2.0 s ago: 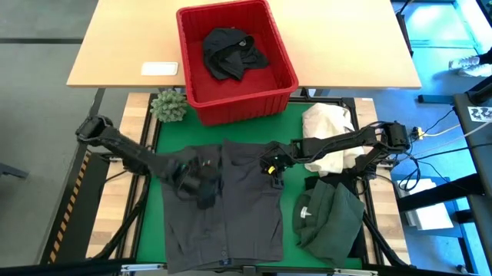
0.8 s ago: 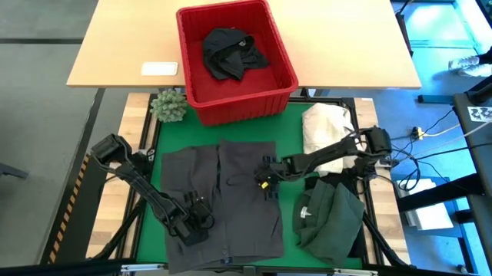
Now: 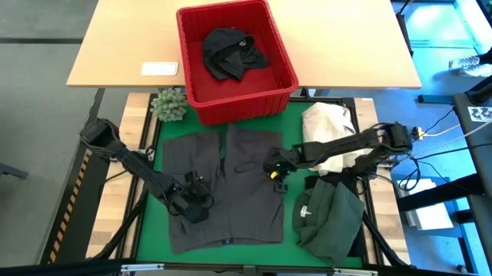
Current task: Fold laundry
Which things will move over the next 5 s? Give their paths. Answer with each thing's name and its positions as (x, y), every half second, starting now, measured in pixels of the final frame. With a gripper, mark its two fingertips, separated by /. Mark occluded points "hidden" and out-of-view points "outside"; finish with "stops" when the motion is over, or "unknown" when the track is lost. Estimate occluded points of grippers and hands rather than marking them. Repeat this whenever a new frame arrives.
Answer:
folded green garment: (328, 221) (328, 221) (328, 221) (328, 221) (328, 221) (326, 220) (321, 217) stops
left gripper: (208, 197)/(206, 201) (218, 196)/(215, 200) (225, 192)/(224, 195) (228, 188)/(227, 191) (230, 191)/(229, 194) (230, 194)/(229, 197) stops
right gripper: (268, 166)/(269, 170) (299, 184)/(301, 189) (320, 195)/(324, 202) (320, 195)/(329, 206) (319, 196)/(327, 205) (319, 196)/(324, 202) (313, 194)/(316, 198) (299, 190)/(302, 195) (299, 192)/(303, 200) (314, 203)/(319, 210) (324, 213)/(329, 222)

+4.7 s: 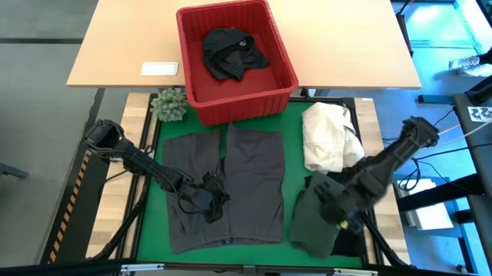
folded green garment: (319, 215) (319, 215) (319, 215) (320, 215) (324, 215) (339, 215) stops
left gripper: (230, 196)/(229, 199) (230, 197)/(229, 200) (229, 198)/(228, 201) (228, 199)/(228, 202) (228, 200)/(228, 203) (227, 203)/(226, 206) stops
right gripper: (321, 208)/(325, 215) (327, 216)/(332, 226) (333, 225)/(338, 238) (335, 230)/(339, 240) (338, 232)/(340, 235) (351, 228)/(353, 232) (354, 228)/(355, 232) (356, 226)/(357, 235) (348, 225)/(351, 234) (334, 218)/(338, 225) (329, 214)/(333, 220)

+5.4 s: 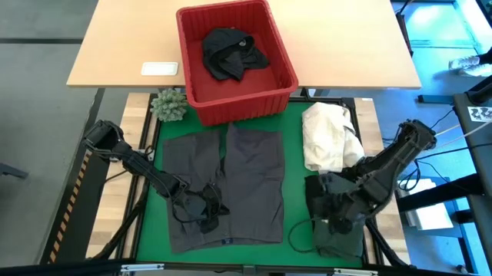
left gripper: (229, 210)/(228, 213) (236, 222)/(234, 225) (248, 222)/(245, 233) (250, 223)/(247, 237) (249, 228)/(245, 242) (249, 227)/(245, 241) (249, 228)/(245, 240) (247, 231)/(245, 238) (246, 234)/(245, 238) (243, 238)/(243, 241) (241, 241)/(240, 244)
right gripper: (318, 207)/(323, 213) (293, 195)/(296, 202) (289, 191)/(292, 199) (288, 189)/(291, 199) (284, 187)/(288, 199) (283, 192)/(289, 204) (276, 186)/(281, 196) (276, 180)/(279, 187) (275, 180)/(276, 183) (273, 176)/(274, 179) (271, 173)/(272, 176)

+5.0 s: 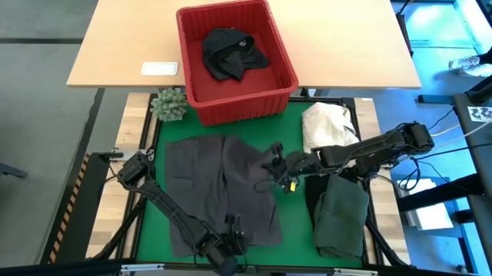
dark gray shorts: (221, 193) (218, 194) (214, 194) (207, 195) (203, 195) stops
left gripper: (241, 241)/(240, 244) (229, 240)/(228, 243) (218, 240)/(217, 243) (198, 233)/(198, 236) (194, 230)/(194, 235) (193, 228)/(192, 235) (194, 224)/(192, 234) (206, 231)/(201, 243) (217, 236)/(212, 247) (221, 237)/(216, 247) (221, 232)/(218, 239)
right gripper: (271, 173)/(272, 176) (261, 174)/(262, 177) (251, 175)/(251, 178) (238, 166)/(239, 170) (220, 168)/(221, 171) (211, 170)/(211, 173) stops

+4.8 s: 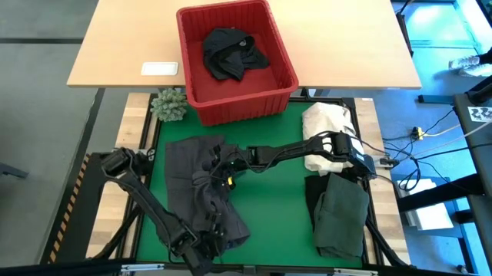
dark gray shorts: (203, 195) (202, 195) (201, 195) (199, 196) (197, 197) (195, 198) (194, 204) (192, 211) stops
left gripper: (224, 234)/(220, 243) (217, 229)/(214, 233) (206, 232)/(204, 236) (192, 238)/(191, 242) (178, 244)/(178, 248) (168, 251)/(168, 254) (171, 257)/(172, 261) (173, 264)/(174, 268) (173, 263)/(174, 267) (172, 261)/(173, 266) (171, 252)/(174, 259)
right gripper: (211, 170)/(211, 173) (211, 170)/(211, 173) (211, 170)/(211, 173) (214, 167)/(215, 170) (217, 164)/(219, 167) (221, 161)/(222, 164) (224, 162)/(226, 165) (228, 168)/(229, 171) (230, 176)/(231, 180) stops

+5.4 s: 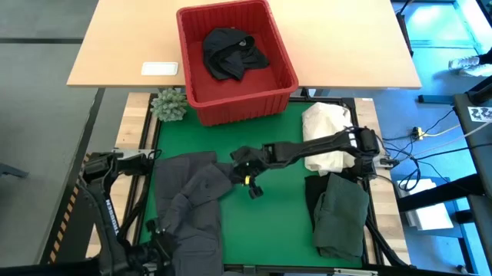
left gripper: (172, 241)/(176, 250) (181, 217)/(186, 227) (192, 190)/(196, 199) (204, 164)/(206, 173) (199, 165)/(208, 165) (200, 166)/(207, 163) (195, 167)/(199, 165) (175, 167)/(179, 165) (169, 168)/(174, 167) (166, 170)/(174, 168) (164, 171)/(173, 169)
right gripper: (231, 173)/(234, 180) (235, 171)/(238, 178) (248, 177)/(251, 181) (252, 180)/(254, 184) stops

